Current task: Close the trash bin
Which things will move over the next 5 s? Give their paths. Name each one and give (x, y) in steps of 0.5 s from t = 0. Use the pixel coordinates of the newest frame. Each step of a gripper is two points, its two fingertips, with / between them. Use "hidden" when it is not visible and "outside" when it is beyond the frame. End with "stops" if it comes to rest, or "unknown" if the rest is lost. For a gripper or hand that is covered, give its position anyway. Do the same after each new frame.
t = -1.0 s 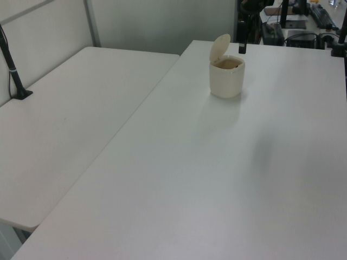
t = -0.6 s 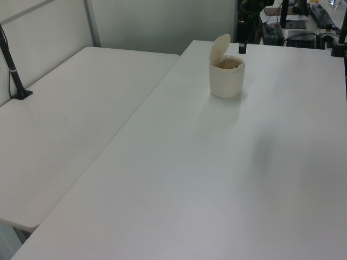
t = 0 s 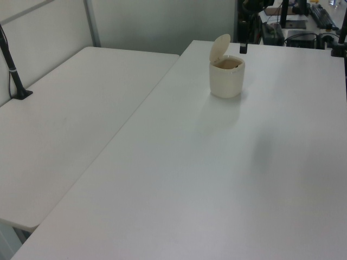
cream trash bin lid: (220, 48) (220, 48) (220, 48) (220, 48) (220, 48) (220, 48) (220, 48) (222, 50) (227, 62) stops
gripper: (250, 43)/(243, 53) (248, 47)/(245, 54) (247, 52)/(247, 52) (247, 53)/(247, 53) (234, 40)/(234, 41) (222, 24)/(222, 24) (218, 27)/(218, 27) (226, 41)/(226, 41) (232, 63)/(232, 63) (234, 64)/(234, 64) (233, 57)/(233, 57)

